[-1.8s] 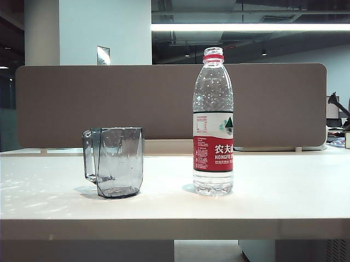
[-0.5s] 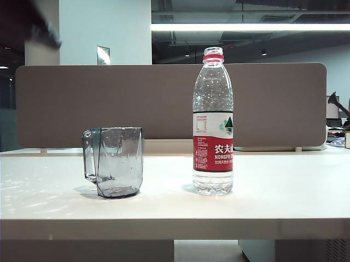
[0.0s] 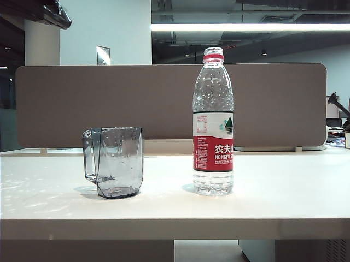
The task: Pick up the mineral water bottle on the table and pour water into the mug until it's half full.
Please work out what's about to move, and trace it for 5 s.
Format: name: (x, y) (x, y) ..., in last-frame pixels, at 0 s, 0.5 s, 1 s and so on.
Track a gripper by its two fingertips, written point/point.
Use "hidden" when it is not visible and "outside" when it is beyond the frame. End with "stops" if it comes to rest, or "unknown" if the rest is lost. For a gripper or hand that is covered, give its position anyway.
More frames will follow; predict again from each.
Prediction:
robot's right gripper: outside outside outside outside outside outside (282, 3)/(283, 3) (295, 19)/(296, 19) (317, 87)/(317, 87) (283, 91)/(292, 94) (242, 135)/(272, 138)

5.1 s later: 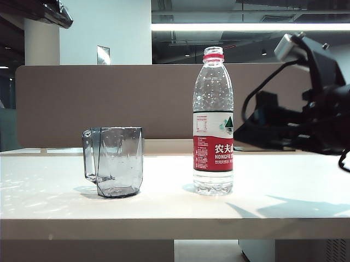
clear water bottle with red label: (213, 123) (213, 123) (213, 123) (212, 123) (208, 122) (207, 124) (203, 117) (198, 117) (200, 115) (201, 109) (202, 104)
robot's right gripper: (236, 135)/(273, 139) (220, 141)/(258, 145) (197, 132)/(233, 137) (183, 134)/(216, 138) (190, 138)/(209, 139) (192, 142)/(207, 136) (206, 135)/(213, 121) (202, 136)/(202, 118) (208, 130)/(207, 112) (208, 119)/(204, 102) (212, 118)/(206, 101)

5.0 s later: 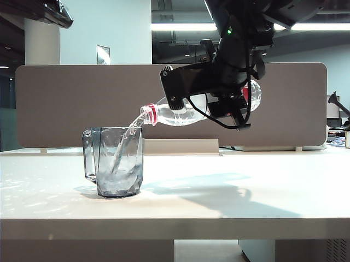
clear water bottle with red label: (202, 104) (201, 97) (198, 94) (181, 91) (187, 94) (207, 117) (209, 121) stops
robot's right gripper: (212, 118)/(206, 101) (211, 110)/(205, 93) (208, 107)/(203, 90) (176, 112)/(187, 100) (177, 112)/(192, 111) (191, 132)/(207, 132) (185, 136)/(210, 137) (187, 143)/(227, 145) (230, 128)/(273, 131) (280, 121)/(286, 121) (307, 138)/(308, 138)

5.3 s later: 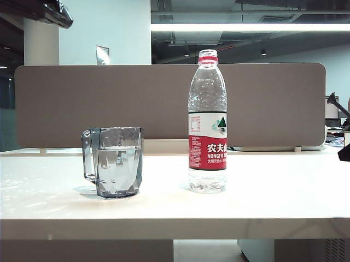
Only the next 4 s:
robot's left gripper: (69, 24)/(69, 24) (69, 23)/(69, 23) (69, 24)/(69, 24) (69, 23)/(69, 23) (69, 24)/(69, 24) outside outside outside outside
robot's right gripper: (344, 153)/(345, 153) outside outside outside stops

